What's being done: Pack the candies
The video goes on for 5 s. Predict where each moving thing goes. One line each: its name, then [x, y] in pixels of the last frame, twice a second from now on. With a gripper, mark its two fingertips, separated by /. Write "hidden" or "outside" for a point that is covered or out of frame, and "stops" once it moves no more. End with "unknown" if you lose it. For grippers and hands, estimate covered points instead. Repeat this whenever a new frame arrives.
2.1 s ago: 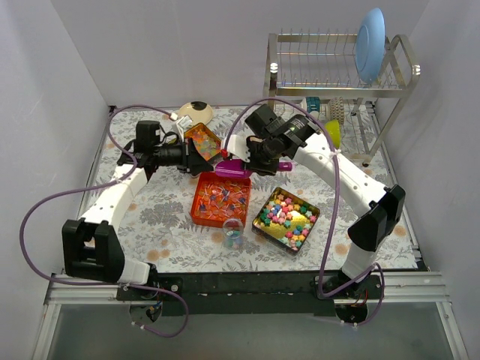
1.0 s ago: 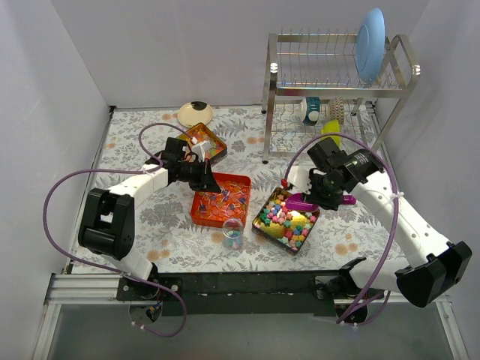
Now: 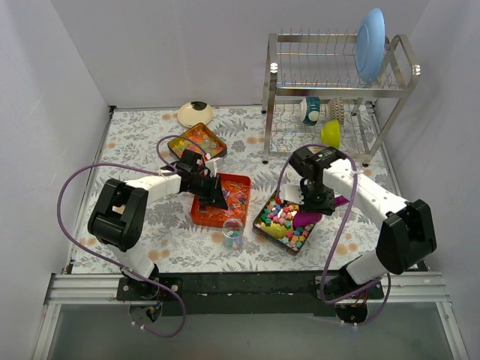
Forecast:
purple plastic scoop: [317, 213] [305, 211] [293, 208] [283, 211] [273, 217] [271, 219] [272, 219] [276, 219] [267, 200] [252, 198] [251, 210]
gold tin of star candies: [286, 220] [282, 220] [278, 218] [277, 218] [274, 219] stops
robot's left gripper: [228, 208]/[228, 208] [233, 215]/[234, 215] [237, 214]/[238, 214] [239, 211]/[240, 211] [243, 207]/[243, 207] [242, 203]/[243, 203] [237, 184]/[242, 184] [217, 165]/[226, 166] [196, 180]/[214, 183] [170, 177]/[190, 175] [163, 180]/[183, 177]
robot's right gripper: [329, 214]/[328, 207] [322, 213]/[321, 207] [307, 209]/[306, 203] [300, 210]/[297, 203] [290, 208]/[287, 202] [284, 220]/[283, 213] [284, 222]/[283, 215] [289, 225]/[288, 218] [282, 184]/[282, 176] [271, 190]/[268, 182] [273, 197]/[269, 190]

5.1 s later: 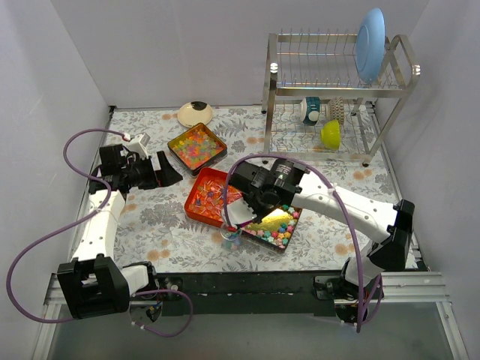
purple plastic scoop: [251, 214] [249, 218] [250, 204] [265, 169] [309, 143] [349, 148] [362, 154] [366, 156] [359, 152] [357, 151] [358, 156]
gold tin of star candies: [271, 219] [271, 219] [271, 219] [271, 219] [271, 219] [275, 219] [285, 218] [298, 210] stops
robot's left gripper: [162, 180]/[182, 177] [163, 178]/[182, 175] [174, 177]/[188, 176] [204, 186]/[211, 187] [246, 205]/[247, 206] [280, 219]/[281, 220] [311, 213]/[312, 214] [320, 189]/[325, 197] [242, 159]/[255, 172] [220, 200]/[223, 202] [248, 204]/[249, 204]
robot's right gripper: [272, 201]/[267, 194] [271, 200]/[265, 194] [272, 195]/[268, 188] [268, 165]/[269, 157] [318, 149]/[323, 142] [358, 161]/[366, 157] [366, 169]/[375, 165] [369, 171]/[378, 168] [362, 166]/[371, 163] [358, 165]/[367, 162] [360, 171]/[368, 168]

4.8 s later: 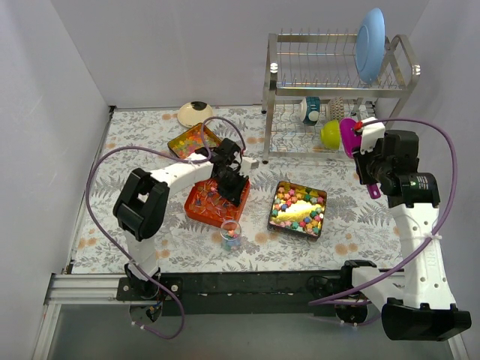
purple plastic scoop: [358, 155] [358, 160] [361, 161] [361, 161] [359, 161] [358, 159] [351, 158] [334, 157] [300, 164] [262, 171] [252, 170]
red tray of lollipops: [217, 198] [240, 204] [244, 200] [240, 205] [237, 209] [237, 208] [238, 206] [239, 201] stops
robot's left gripper: [238, 205]/[239, 206] [270, 202]/[271, 203] [269, 176]/[270, 177] [257, 177]/[258, 177] [255, 179]/[256, 180] [248, 190]/[249, 191] [257, 186]/[258, 186] [254, 177]/[257, 178] [233, 174]/[240, 175] [226, 169]/[227, 164] [227, 167]/[227, 164]
robot's right gripper: [359, 169]/[367, 166] [360, 175]/[368, 172] [363, 176]/[371, 173] [363, 176]/[371, 173] [360, 175]/[368, 172] [359, 173]/[367, 171] [360, 173]/[368, 170] [357, 168]/[364, 165] [305, 176]/[309, 169] [273, 175]/[274, 167] [263, 177]/[264, 169]

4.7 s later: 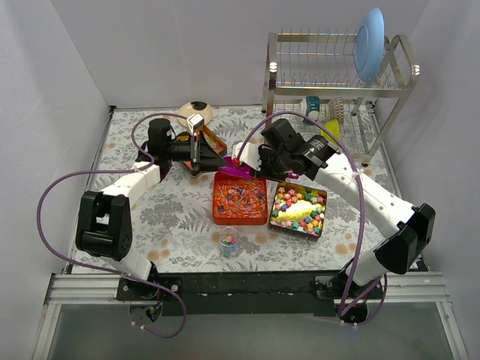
purple plastic scoop: [253, 169] [252, 171] [250, 173] [250, 173] [250, 174] [251, 174] [263, 164] [268, 163] [266, 174] [265, 181] [263, 183]
robot's left gripper: [227, 168]/[227, 164] [227, 167]/[227, 165] [227, 170]/[227, 169] [227, 172]/[227, 171] [227, 172]/[227, 171] [228, 171]/[228, 170] [206, 189]/[210, 182] [204, 212]/[204, 211] [212, 229]/[213, 228] [216, 228]/[216, 227] [216, 221]/[217, 220]
robot's right gripper: [266, 176]/[267, 168] [263, 175]/[264, 168] [260, 183]/[265, 159] [262, 191]/[265, 168] [260, 183]/[262, 172] [262, 181]/[264, 175] [273, 162]/[272, 155] [285, 159]/[282, 153] [280, 164]/[276, 159] [278, 169]/[274, 164] [278, 172]/[274, 167]

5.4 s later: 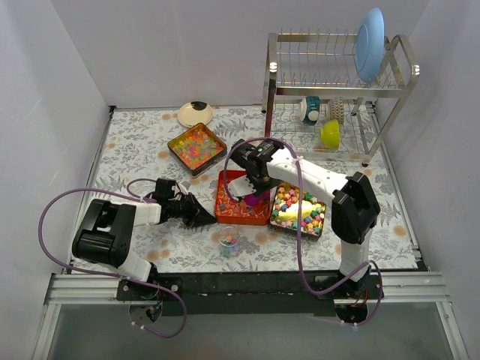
purple plastic scoop: [259, 191] [246, 201] [237, 197] [240, 198] [251, 199] [257, 195] [258, 201] [257, 213] [252, 216] [251, 218] [250, 212]
robot's left gripper: [216, 220]/[217, 220] [215, 222]/[216, 221] [216, 220]/[216, 219] [203, 215]/[211, 205] [200, 206]/[210, 198] [180, 186]/[190, 176] [168, 181]/[178, 170] [164, 182]/[174, 171] [162, 181]/[171, 169] stops
robot's right gripper: [278, 182]/[275, 176] [265, 196]/[262, 191] [251, 200]/[250, 194] [254, 201]/[253, 196] [267, 206]/[266, 201] [272, 190]/[271, 184] [287, 200]/[284, 194] [281, 203]/[277, 196] [275, 202]/[270, 196] [272, 199]/[267, 193] [271, 193]/[266, 187]

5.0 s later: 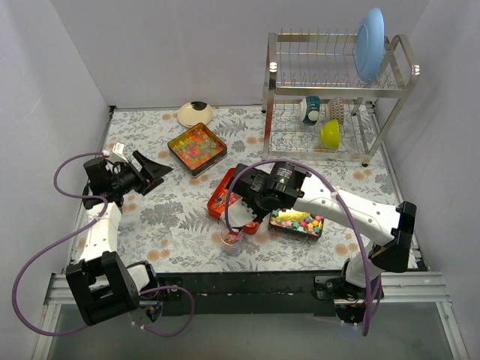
purple plastic scoop: [251, 214] [239, 182] [224, 170] [255, 175] [270, 178] [264, 183] [262, 184] [264, 183] [261, 188] [243, 199] [235, 196]
robot's left gripper: [163, 179]/[171, 168] [187, 180]/[188, 180] [196, 178]/[197, 178] [193, 192]/[193, 191] [205, 215]/[206, 214] [211, 219]/[212, 218] stops
robot's right gripper: [271, 193]/[266, 187] [263, 177]/[261, 170] [237, 171]/[236, 163] [273, 173]/[272, 167] [285, 176]/[284, 170] [282, 178]/[280, 172] [276, 179]/[274, 173] [286, 175]/[283, 169] [283, 179]/[280, 173] [260, 194]/[257, 188] [254, 200]/[252, 194]

